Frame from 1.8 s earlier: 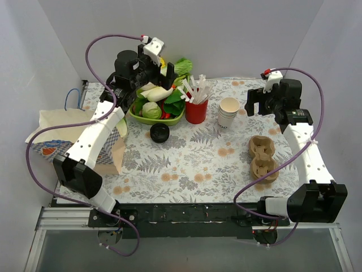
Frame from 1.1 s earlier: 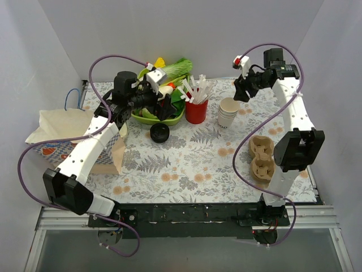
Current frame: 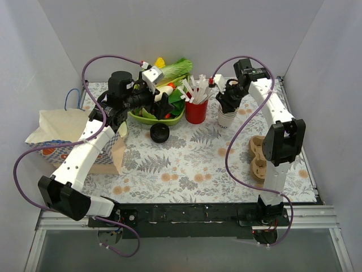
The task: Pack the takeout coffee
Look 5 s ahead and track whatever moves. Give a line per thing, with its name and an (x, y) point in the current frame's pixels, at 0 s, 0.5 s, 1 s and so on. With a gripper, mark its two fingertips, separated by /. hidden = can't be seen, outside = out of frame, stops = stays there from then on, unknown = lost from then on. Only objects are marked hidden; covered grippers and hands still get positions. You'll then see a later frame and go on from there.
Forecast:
stack of white paper cups: (227, 114) (227, 115) (227, 115) (227, 115) (229, 118) (230, 116) (229, 113) (233, 115) (236, 120) (236, 126) (234, 131)
dark paper coffee cup: (228, 110) (228, 110) (228, 110) (228, 110) (230, 113) (231, 111) (230, 109) (235, 111) (239, 115) (239, 121) (237, 126)
robot's left gripper: (160, 93)/(175, 107) (160, 93)/(175, 107) (160, 95)/(175, 109) (161, 95)/(175, 109) (161, 98)/(175, 112) (163, 103)/(177, 116) (166, 105)/(179, 117) (194, 114)/(208, 120) (206, 124)/(218, 117) (214, 133)/(225, 124) (219, 133)/(231, 123)
robot's right gripper: (224, 112)/(226, 108) (225, 111)/(226, 108) (225, 111)/(227, 108) (226, 110)/(227, 108) (230, 108)/(230, 108) (232, 103)/(232, 103) (234, 97)/(234, 97) (238, 101)/(238, 101) (241, 104)/(241, 104) (242, 115)/(242, 115) (238, 118)/(238, 118)

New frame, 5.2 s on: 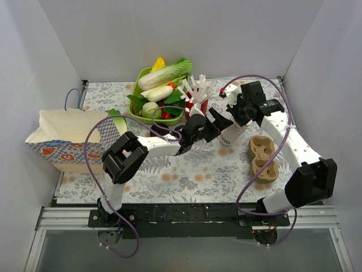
stack of white paper cups: (232, 133) (232, 133) (232, 133) (232, 133) (232, 133) (231, 134) (230, 135) (228, 137) (226, 138) stops
dark paper coffee cup: (236, 128) (236, 129) (236, 129) (236, 129) (236, 128) (237, 123) (239, 117) (237, 122) (235, 124) (226, 121) (207, 131)
robot's left gripper: (220, 132)/(232, 122) (219, 135)/(231, 124) (220, 134)/(231, 124) (220, 133)/(232, 122) (221, 132)/(232, 121) (221, 132)/(232, 121) (219, 131)/(230, 120) (219, 131)/(230, 126) (205, 119)/(218, 127) (183, 104)/(201, 114) (139, 60)/(164, 65)
robot's right gripper: (237, 120)/(237, 120) (236, 121)/(236, 121) (237, 121)/(237, 121) (237, 121)/(237, 121) (237, 121)/(237, 121) (238, 119)/(238, 119) (241, 108)/(241, 108) (239, 113)/(239, 113) (236, 116)/(236, 116) (232, 111)/(232, 111) (196, 130)/(196, 130)

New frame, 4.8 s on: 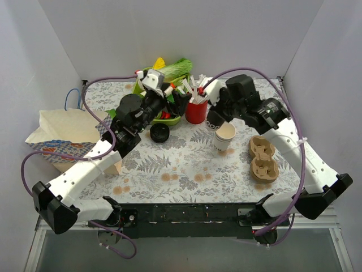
stack of white paper cups: (224, 138) (224, 138) (224, 138) (224, 138) hidden hidden (224, 138) (224, 138) (226, 137) (227, 136) (232, 130)
dark paper coffee cup: (217, 117) (193, 152) (192, 150) (194, 154) (197, 159) stops
robot's left gripper: (169, 83)/(190, 93) (125, 57)/(152, 61) (126, 56)/(154, 63) (134, 58)/(160, 66) (142, 63)/(166, 71) (156, 76)/(176, 87) (155, 78)/(175, 88) (157, 80)/(176, 90) stops
robot's right gripper: (217, 109)/(217, 109) (191, 151)/(191, 151) (189, 151)/(189, 151) (192, 153)/(192, 153) (199, 163)/(198, 154) (217, 117)/(226, 104) (225, 129)/(235, 118) (225, 132)/(233, 124) (230, 129)/(238, 122) (232, 130)/(236, 126) (238, 123)/(239, 122)

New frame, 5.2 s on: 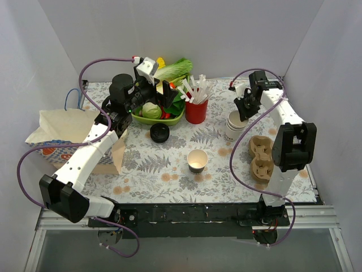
stack of white paper cups: (235, 126) (248, 119) (258, 116) (263, 116) stops
robot's left gripper: (159, 81)/(178, 91) (159, 81)/(178, 91) (159, 81)/(178, 92) (161, 108)/(175, 123) (160, 126)/(171, 138) (163, 132)/(169, 136) (165, 133)/(170, 136) (167, 133)/(170, 135) (167, 136)/(170, 138) stops
robot's right gripper: (242, 120)/(243, 120) (261, 113)/(262, 113) (267, 112)/(270, 111) (265, 105)/(280, 100) (254, 113)/(268, 103) (239, 121)/(250, 108) (238, 122)/(248, 109) (238, 123)/(248, 110) stops

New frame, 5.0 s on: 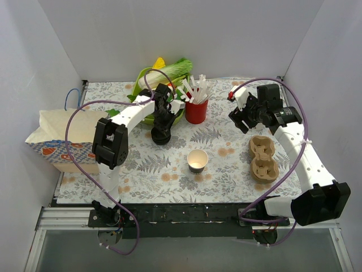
black plastic cup lid: (161, 135) (161, 135) (161, 135) (161, 135) (161, 135) (161, 135) (161, 134) (162, 133) (159, 131) (157, 129) (172, 136)
robot's left gripper: (167, 136)/(168, 136) (168, 137)/(169, 137) (168, 131)/(168, 132) (167, 130)/(173, 133) (169, 134)/(174, 136) (170, 133)/(174, 135) (171, 135)/(173, 136) (171, 136)/(171, 136) (166, 128)/(167, 129) (164, 133)/(164, 133) (168, 125)/(168, 126)
robot's right gripper: (236, 125)/(246, 112) (235, 126)/(244, 113) (233, 126)/(242, 114) (225, 128)/(232, 114) (225, 128)/(233, 114) (226, 129)/(233, 115) (226, 129)/(233, 115) (226, 129)/(234, 115) (225, 129)/(232, 115) stops

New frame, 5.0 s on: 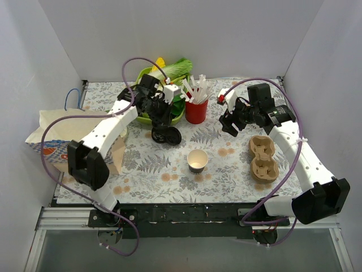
black plastic cup lid: (173, 136) (190, 129) (196, 150) (198, 152) (199, 153) (197, 154) (196, 155) (197, 156) (195, 155) (194, 155) (192, 158)
robot's left gripper: (169, 124)/(169, 125) (190, 136)/(190, 136) (194, 152)/(194, 152) (198, 151)/(198, 151) (199, 151)/(199, 151) (197, 154)/(197, 154) (195, 152)/(195, 151) (194, 152)/(194, 151) (190, 144)/(192, 142) (187, 147)/(191, 145) (186, 148)/(190, 146)
robot's right gripper: (222, 129)/(230, 115) (216, 132)/(223, 119) (215, 152)/(220, 139) (211, 152)/(215, 140) (207, 152)/(211, 140) (204, 153)/(207, 140) (201, 156)/(205, 143) (200, 155)/(203, 142) (196, 153)/(200, 140) stops

